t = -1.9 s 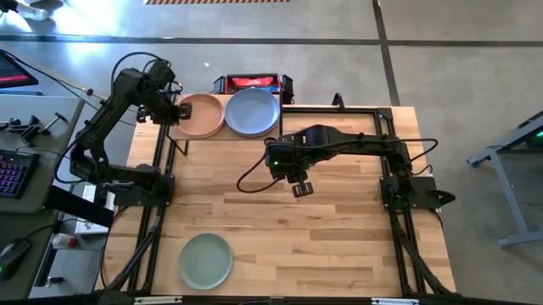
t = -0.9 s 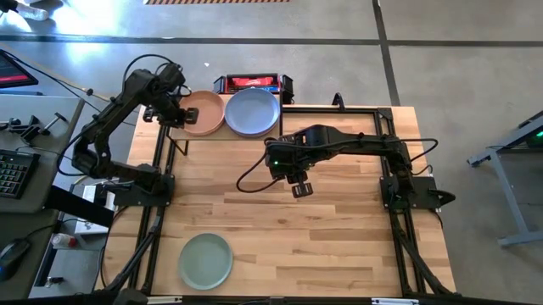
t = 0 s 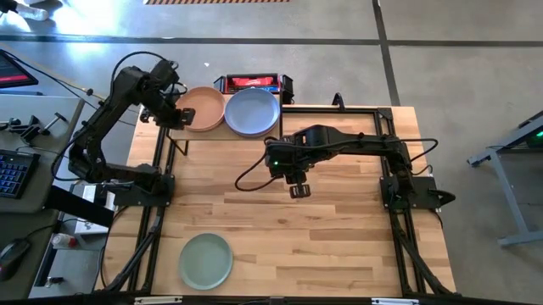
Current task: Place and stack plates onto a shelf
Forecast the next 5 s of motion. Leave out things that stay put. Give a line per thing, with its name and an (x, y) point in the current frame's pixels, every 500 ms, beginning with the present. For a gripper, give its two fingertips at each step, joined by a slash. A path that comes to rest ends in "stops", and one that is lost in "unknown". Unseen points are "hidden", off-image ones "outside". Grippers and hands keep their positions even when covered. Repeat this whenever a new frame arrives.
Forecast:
green plate: (205, 261) (205, 261) (205, 261) (205, 261) (205, 261) (206, 262) (206, 262) (211, 258) (224, 227) (227, 160) (207, 96)
robot's left gripper: (179, 129)/(183, 129) (180, 167)/(183, 168) (196, 189)/(198, 191) (198, 213)/(200, 216) (197, 229)/(198, 233) (196, 235)/(197, 239) (196, 237)/(198, 241) (197, 240)/(197, 240) (207, 216)/(207, 216) (211, 163)/(211, 163) (182, 98)/(182, 98)
robot's right gripper: (288, 177)/(287, 170) (286, 188)/(286, 181) (281, 198)/(283, 191) (281, 200)/(284, 194) (281, 199)/(284, 193) (280, 199)/(283, 192) (280, 198)/(283, 192) (279, 191)/(282, 185) (279, 175)/(280, 168) (280, 161)/(281, 154) (281, 157)/(282, 150)

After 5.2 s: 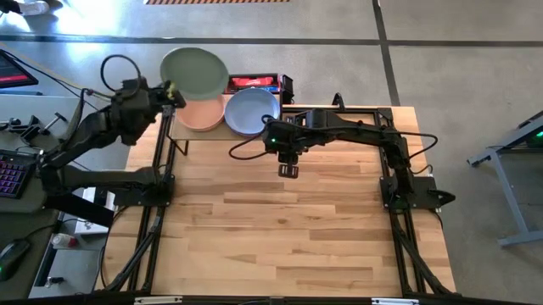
pink plate: (200, 108) (200, 108) (200, 108) (200, 108) (200, 108) (200, 108) (201, 108) (204, 109) (207, 111) (211, 112) (211, 113)
green plate: (194, 74) (199, 68) (201, 84) (200, 97) (200, 100) (201, 103) (201, 103) (204, 105) (207, 107) (210, 110) (211, 110)
blue plate: (252, 111) (252, 111) (252, 111) (252, 111) (252, 111) (252, 111) (253, 111) (256, 112) (259, 113) (262, 113) (264, 114)
wooden shelf with black frame: (227, 119) (227, 119) (227, 119) (227, 119) (227, 119) (227, 119) (227, 119) (229, 119) (233, 120) (236, 121) (237, 121)
robot's left gripper: (170, 82)/(170, 82) (172, 74)/(172, 74) (173, 87)/(173, 87) (174, 99)/(174, 99) (174, 103)/(175, 103) (175, 106)/(179, 106) (177, 112)/(182, 113) (182, 119)/(187, 120) (182, 120)/(188, 121) (187, 121)/(192, 121) (187, 122)/(192, 122)
robot's right gripper: (281, 157)/(282, 150) (281, 158)/(282, 151) (280, 158)/(281, 151) (280, 162)/(281, 155) (280, 164)/(281, 157) (280, 168)/(280, 161) stops

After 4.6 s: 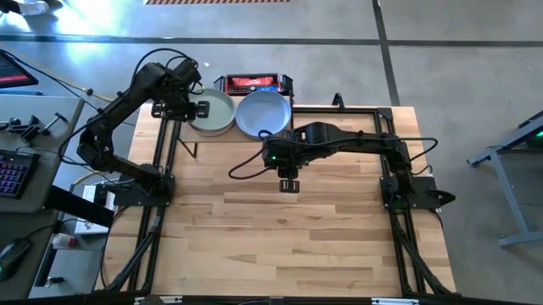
robot's left gripper: (187, 121)/(192, 122) (187, 122)/(192, 121) (188, 121)/(194, 121) (191, 121)/(196, 121) (194, 121)/(199, 120) (196, 121)/(201, 120) (197, 119)/(202, 119) (202, 120)/(207, 120) (206, 123)/(211, 123) stops
robot's right gripper: (280, 171)/(280, 164) (278, 171)/(279, 164) (244, 155)/(244, 148) (222, 143)/(222, 136) (217, 138)/(217, 131) (213, 130)/(214, 124) (217, 135)/(218, 128) (228, 146)/(229, 140) (233, 155)/(233, 148) stops

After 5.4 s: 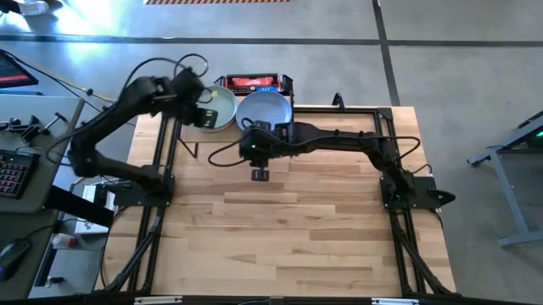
robot's left gripper: (203, 120)/(207, 121) (202, 138)/(205, 140) (217, 158)/(218, 162) (221, 177)/(222, 180) (222, 184)/(222, 188) (222, 181)/(222, 185) (219, 184)/(219, 187) (219, 182)/(219, 186) (216, 177)/(216, 180) stops
robot's right gripper: (247, 158)/(247, 151) (273, 155)/(275, 149) (304, 154)/(306, 149) (320, 162)/(322, 158) (323, 170)/(325, 166) (327, 175)/(328, 170) (331, 181)/(332, 176) (333, 182)/(334, 177) (334, 175)/(335, 170) (340, 169)/(340, 164) (340, 169)/(340, 164)

